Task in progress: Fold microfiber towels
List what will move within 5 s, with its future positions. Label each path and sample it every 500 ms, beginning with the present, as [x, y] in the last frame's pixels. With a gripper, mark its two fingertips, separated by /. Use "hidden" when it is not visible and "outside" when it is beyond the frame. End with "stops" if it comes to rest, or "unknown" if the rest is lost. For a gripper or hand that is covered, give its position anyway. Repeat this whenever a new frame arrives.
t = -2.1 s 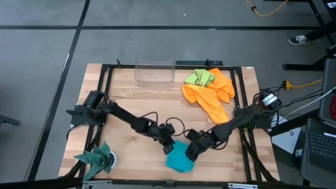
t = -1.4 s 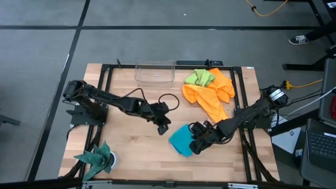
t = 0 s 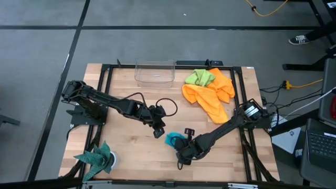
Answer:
robot's left gripper: [165, 125]/[165, 126] [170, 126]/[170, 127] [177, 140]/[177, 141] [170, 140]/[170, 141] [169, 141]/[169, 142] [168, 141]/[168, 142] [168, 143]/[168, 144] [161, 140]/[161, 141] [146, 113]/[147, 113] [140, 114]/[140, 115] [130, 110]/[131, 111]
robot's right gripper: [181, 145]/[181, 145] [180, 145]/[181, 145] [180, 145]/[180, 145] [180, 145]/[180, 145] [180, 148]/[180, 145] [179, 152]/[180, 144] [181, 144]/[184, 137] [181, 144]/[184, 138] [179, 146]/[182, 139] [175, 148]/[178, 143] [171, 144]/[174, 139]

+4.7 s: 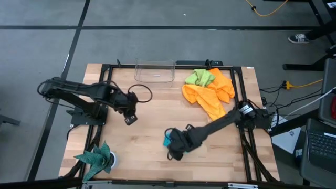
teal microfiber towel: [176, 142] [176, 142] [176, 142] [176, 139] [177, 135] [174, 132] [169, 129] [161, 116] [157, 83] [158, 73] [156, 75]
robot's right gripper: [178, 144]/[181, 139] [172, 147]/[173, 141] [177, 151]/[178, 145] [175, 151]/[178, 140] [178, 141]/[180, 132] [178, 135]/[179, 132] [174, 133]/[174, 133] [161, 117]/[161, 116] [154, 78]/[154, 78] [158, 74]/[158, 74] [157, 75]/[157, 70]

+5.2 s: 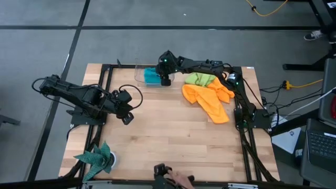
green microfiber towel: [200, 78] [200, 78] [200, 78] [200, 78] [200, 78] [200, 78] [198, 81] [190, 100] [181, 119] [174, 124] [168, 122]
robot's left gripper: [133, 108]/[133, 109] [133, 108]/[133, 109] [133, 108]/[133, 109] [133, 104]/[134, 105] [133, 104]/[134, 105] [134, 104]/[134, 105] [134, 105]/[134, 105] [134, 105]/[134, 105] [135, 105]/[135, 105] [138, 105]/[138, 106] [139, 105]/[140, 106]
robot's right gripper: [157, 76]/[156, 70] [153, 61]/[154, 55] [183, 68]/[185, 63] [197, 74]/[200, 71] [201, 83]/[205, 81] [200, 81]/[204, 80] [199, 74]/[200, 74] [190, 72]/[190, 72] [182, 109]/[182, 108] [165, 116]/[166, 113] [191, 128]/[192, 123]

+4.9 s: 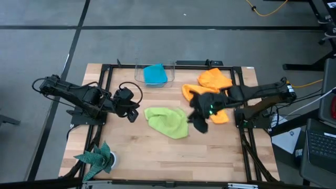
green microfiber towel: [168, 122] [168, 122] [168, 122] [168, 122] [164, 122] [159, 125] [160, 130] [160, 133] [158, 131] [156, 129] [154, 129]
robot's left gripper: [139, 105]/[140, 106] [139, 105]/[140, 106] [139, 105]/[140, 106] [139, 105]/[140, 106] [142, 120]/[143, 121] [159, 137]/[159, 138] [151, 131]/[152, 132] [153, 138]/[153, 138] [156, 142]/[156, 142] [153, 133]/[154, 138] [152, 129]/[152, 136]
robot's right gripper: [188, 124]/[188, 120] [186, 130]/[187, 125] [182, 139]/[183, 134] [181, 138]/[182, 135] [169, 136]/[170, 136] [156, 130]/[156, 130] [164, 129]/[164, 129] [161, 124]/[161, 124] [153, 122]/[153, 122] [152, 124]/[152, 124] [149, 127]/[149, 127]

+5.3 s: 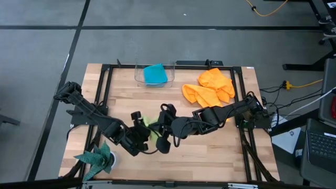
green microfiber towel: [152, 129] [150, 130] [152, 136] [163, 136] [163, 137] [164, 138] stops
robot's left gripper: [152, 124]/[153, 131] [149, 121]/[151, 127] [145, 122]/[145, 122] [143, 123]/[143, 123] [154, 132]/[155, 135] [166, 130]/[168, 136] [163, 129]/[165, 135] [166, 130]/[168, 136] [167, 131]/[169, 137] [157, 124]/[159, 129] [154, 127]/[156, 132]
robot's right gripper: [149, 128]/[149, 128] [151, 130]/[151, 130] [157, 134]/[157, 134] [168, 133]/[168, 133] [167, 133]/[167, 133] [166, 134]/[166, 134] [171, 138]/[171, 138] [171, 140]/[171, 140] stops

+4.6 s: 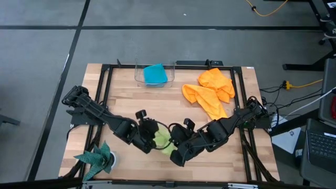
green microfiber towel: [164, 139] [164, 140] [165, 142] [164, 142] [164, 145] [162, 147] [162, 146] [162, 145] [162, 145] [162, 144] [161, 142]
robot's left gripper: [155, 124]/[157, 129] [154, 128]/[155, 133] [155, 130]/[155, 136] [151, 132]/[151, 132] [136, 140]/[136, 140] [134, 140]/[134, 140] [143, 126]/[143, 126] [145, 123]/[145, 123] [145, 123]/[145, 123] [145, 123]/[145, 123] [144, 127]/[144, 127]
robot's right gripper: [170, 141]/[170, 141] [170, 142]/[170, 142] [170, 142]/[170, 142] [170, 143]/[170, 143] [174, 147]/[175, 145] [164, 165]/[164, 159] [158, 170]/[158, 165] [145, 162]/[145, 157] [146, 161]/[147, 155] [149, 159]/[150, 154] [151, 155]/[152, 154]

